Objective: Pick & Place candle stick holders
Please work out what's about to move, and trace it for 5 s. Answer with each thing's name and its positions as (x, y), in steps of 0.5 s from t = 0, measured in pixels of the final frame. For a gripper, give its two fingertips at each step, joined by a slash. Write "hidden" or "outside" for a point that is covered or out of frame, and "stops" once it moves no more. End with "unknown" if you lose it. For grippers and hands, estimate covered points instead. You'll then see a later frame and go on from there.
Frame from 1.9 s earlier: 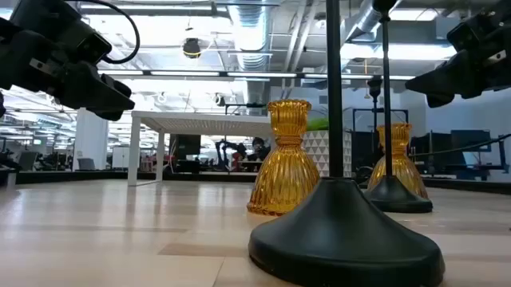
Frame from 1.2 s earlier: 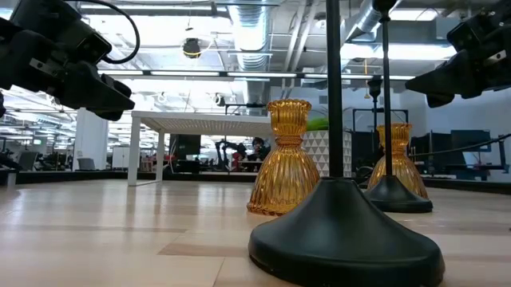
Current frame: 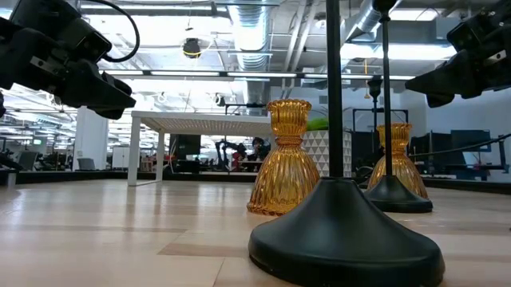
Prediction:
robot's left gripper: (131, 101)/(130, 101) (131, 101)/(130, 101) (132, 98)/(132, 98) (140, 76)/(140, 76) (150, 43)/(150, 42) (152, 42)/(152, 42) (156, 29)/(156, 28) outside (204, 23)/(204, 22) (197, 39)/(197, 39) (197, 39)/(197, 38)
robot's right gripper: (405, 87)/(405, 87) (405, 87)/(405, 87) (404, 87)/(404, 87) (404, 85)/(404, 85) (403, 80)/(403, 80) (399, 84)/(399, 84) (396, 80)/(396, 80) (400, 47)/(400, 47) (385, 75)/(385, 75) (391, 91)/(391, 91) (371, 113)/(382, 114)

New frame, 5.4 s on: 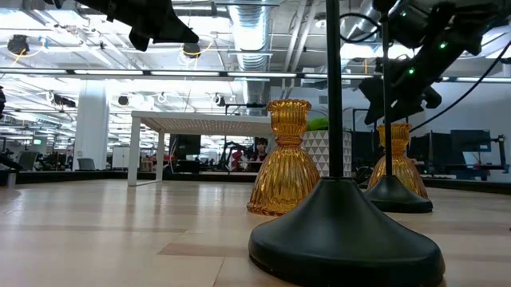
black metal candlestick holder: (375, 132) (375, 132) (375, 130) (371, 94) (352, 58) (308, 43) (276, 39) (263, 33) stops
robot's left gripper: (197, 39)/(197, 38) (197, 39)/(197, 39) (197, 39)/(197, 39) (197, 39)/(197, 39) (197, 39)/(197, 38) (199, 37)/(199, 37) (220, 34)/(223, 27) (240, 26)/(245, 13) (240, 7)/outside (243, 22)/(245, 10) (260, 24)/(262, 15)
robot's right gripper: (364, 123)/(381, 123) (363, 121)/(373, 121) (368, 121)/(369, 121) (372, 99)/(372, 99) (348, 31)/(348, 31) (298, 23)/(298, 23) (267, 13)/(267, 13) (258, 2)/(258, 3) stops

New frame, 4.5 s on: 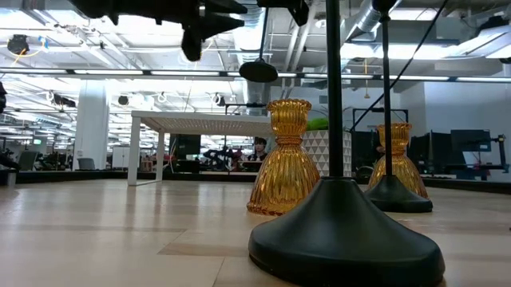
black metal candlestick holder: (263, 33) (263, 33) (263, 33) (263, 33) (263, 32) (241, 30) (220, 28) (190, 47) (182, 61) (178, 72) (182, 76)
robot's left gripper: (243, 22)/(245, 10) (260, 24)/(262, 15) (267, 38)/(269, 30) (268, 29)/(270, 22) (269, 25)/(269, 24) (260, 19)/(261, 19) (225, 25)/(225, 25) (194, 56)/(195, 55) (180, 74)/(180, 74) (184, 86)/(185, 86) (185, 89)/(187, 88)
robot's right gripper: (258, 2)/(258, 3) (258, 2)/(258, 3) (258, 2)/(258, 3) (258, 2)/(258, 2) (258, 1)/(258, 3) outside outside outside (348, 6)/(348, 6) stops

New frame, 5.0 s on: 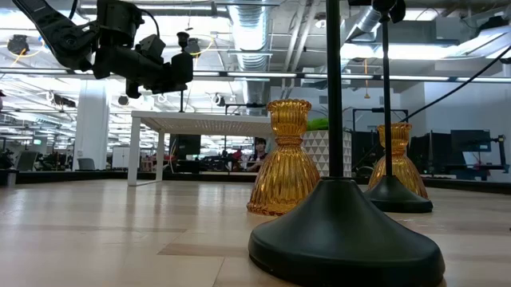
robot's left gripper: (185, 89)/(187, 88) (184, 89)/(189, 88) (176, 72)/(187, 68) (177, 42)/(185, 35) outside outside outside outside outside outside outside
robot's right gripper: (347, 3)/(347, 3) (349, 7)/(349, 7) (350, 10)/(350, 10) (351, 12)/(351, 12) (351, 2)/(351, 2) (361, 4)/(361, 4) outside outside outside (419, 36)/(419, 36) (408, 13)/(408, 13)

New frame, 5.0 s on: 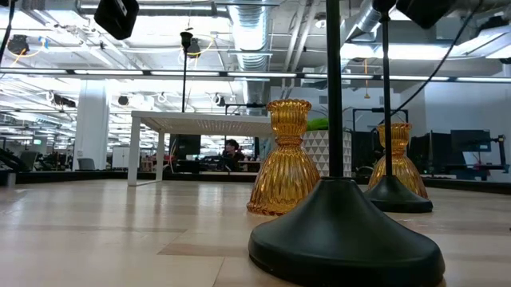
black metal candlestick holder: (388, 104) (388, 104) (388, 104) (388, 104) (404, 102) (403, 55) (364, 15) (314, 9) (273, 34) (265, 62) (268, 73)
robot's left gripper: outside outside outside outside outside outside outside outside outside outside (169, 11)/(169, 11)
robot's right gripper: (408, 13)/(408, 13) (422, 32)/(422, 32) (411, 36)/(399, 50) (394, 15)/(371, 51) (383, 35)/(374, 49) outside outside outside outside (258, 45)/(258, 45) (263, 52)/(263, 52)

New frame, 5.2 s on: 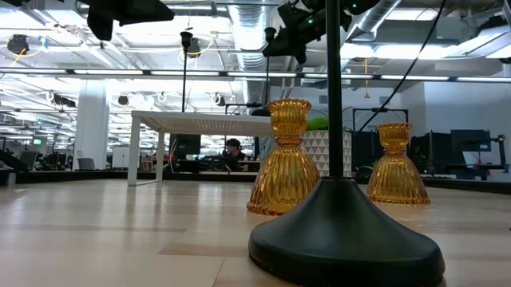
robot's left gripper: (171, 14)/(171, 14) (171, 14)/(171, 14) (171, 14)/(171, 13) (171, 14)/(171, 14) (171, 14)/(171, 14) (171, 14)/(171, 14) outside outside outside outside outside
robot's right gripper: (263, 52)/(263, 52) (255, 59)/(255, 59) (258, 63)/(258, 63) (258, 65)/(258, 65) (256, 62)/(259, 65) (285, 28)/(288, 38) outside/(339, 4) outside outside outside outside

